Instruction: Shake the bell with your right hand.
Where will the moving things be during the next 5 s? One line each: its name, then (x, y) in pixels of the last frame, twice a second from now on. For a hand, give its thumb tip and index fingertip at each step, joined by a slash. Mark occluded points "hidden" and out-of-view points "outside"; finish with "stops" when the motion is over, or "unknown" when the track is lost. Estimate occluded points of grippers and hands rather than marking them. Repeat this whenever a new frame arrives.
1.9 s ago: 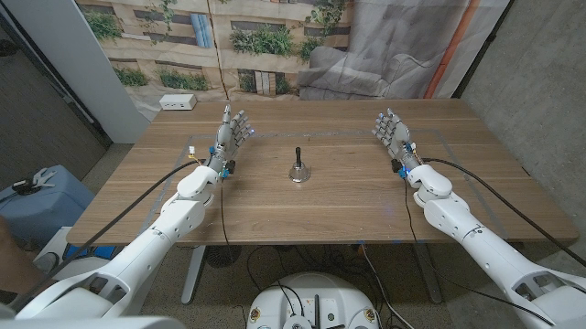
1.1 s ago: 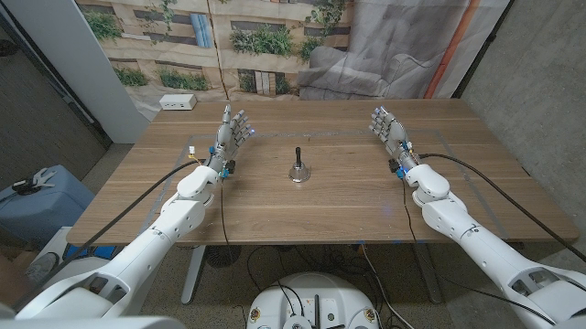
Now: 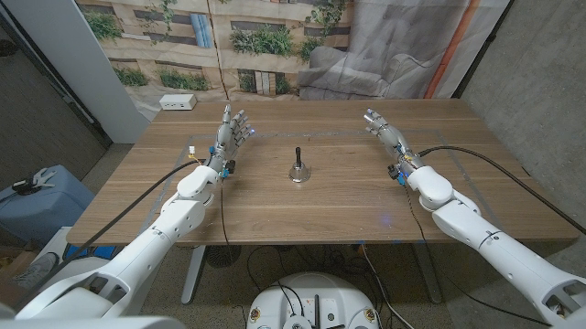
right robot hand: (366, 115)/(368, 111) (356, 122)/(361, 111) (342, 132)/(349, 113) (330, 140)/(336, 117) (319, 146)/(324, 121) (310, 154)/(314, 126) (303, 159)/(306, 133) (297, 164)/(299, 137) (296, 164)/(296, 140) (295, 164)/(294, 143) (294, 163)/(293, 145)

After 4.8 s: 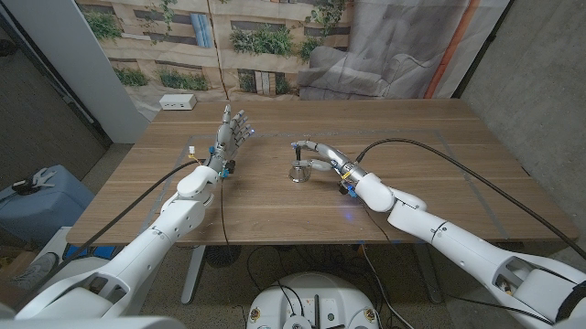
silver bell with black handle: (299, 168) (299, 168) (299, 168) (299, 169) (299, 169) (301, 168) (303, 163) (307, 157) (312, 148) (320, 141) (328, 137)
right robot hand: (294, 164)/(293, 144) (294, 162)/(294, 146) (294, 161)/(295, 148) (295, 159)/(296, 150) (296, 158)/(297, 151) (298, 156)/(299, 149) (300, 150)/(303, 144) (303, 143)/(307, 137) (309, 134)/(313, 127) (319, 126)/(322, 120) (328, 121)/(332, 115)

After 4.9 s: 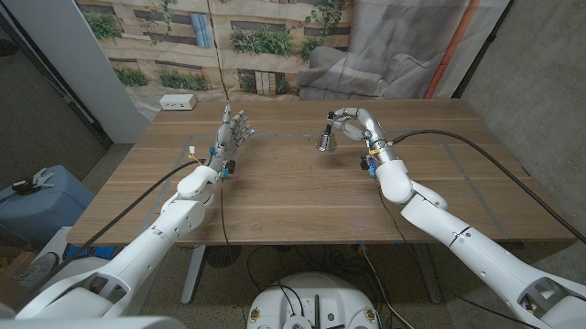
silver bell with black handle: (327, 137) (333, 135) (338, 132) (339, 130) (340, 130) (341, 132) (341, 133) (340, 136) (340, 138) (339, 142) (339, 143)
right robot hand: (327, 122)/(331, 115) (334, 119)/(338, 113) (338, 117)/(342, 111) (338, 116)/(342, 110) (336, 118)/(340, 111) (336, 120)/(340, 113) (337, 120)/(341, 114) (339, 120)/(343, 115) (341, 122)/(345, 116) stops

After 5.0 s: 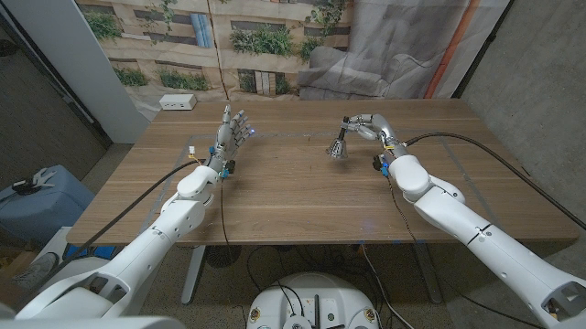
silver bell with black handle: (339, 143) (341, 139) (343, 136) (342, 133) (341, 131) (340, 133) (340, 136) (337, 137) (334, 139) stops

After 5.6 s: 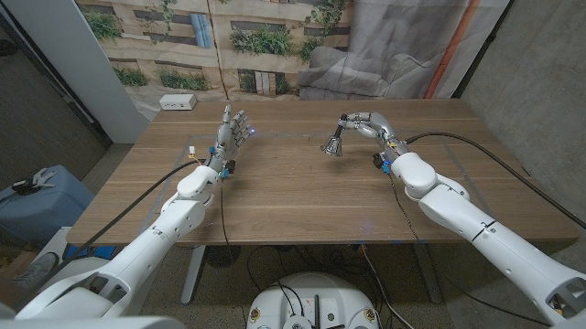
silver bell with black handle: (334, 141) (333, 140) (332, 141) (329, 142) (324, 144) (318, 145) (313, 149) (310, 153) (309, 158) (309, 163) (309, 164)
right robot hand: (338, 122)/(343, 118) (337, 122)/(342, 116) (334, 124)/(340, 118) (330, 126)/(335, 120) (325, 128)/(329, 122) (317, 130)/(322, 124) (311, 133)/(315, 128) (307, 138)/(312, 132) (306, 144)/(310, 137) (305, 149)/(309, 142) (305, 151)/(309, 144)

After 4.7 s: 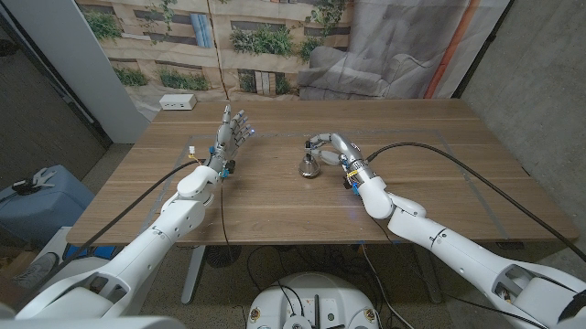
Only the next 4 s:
right robot hand: (305, 150)/(309, 143) (306, 152)/(309, 145) (305, 155)/(309, 147) (303, 158)/(306, 146) (302, 158)/(305, 142) (303, 153)/(306, 136) (308, 142)/(312, 128) (317, 129)/(321, 119) (329, 119)/(334, 114)

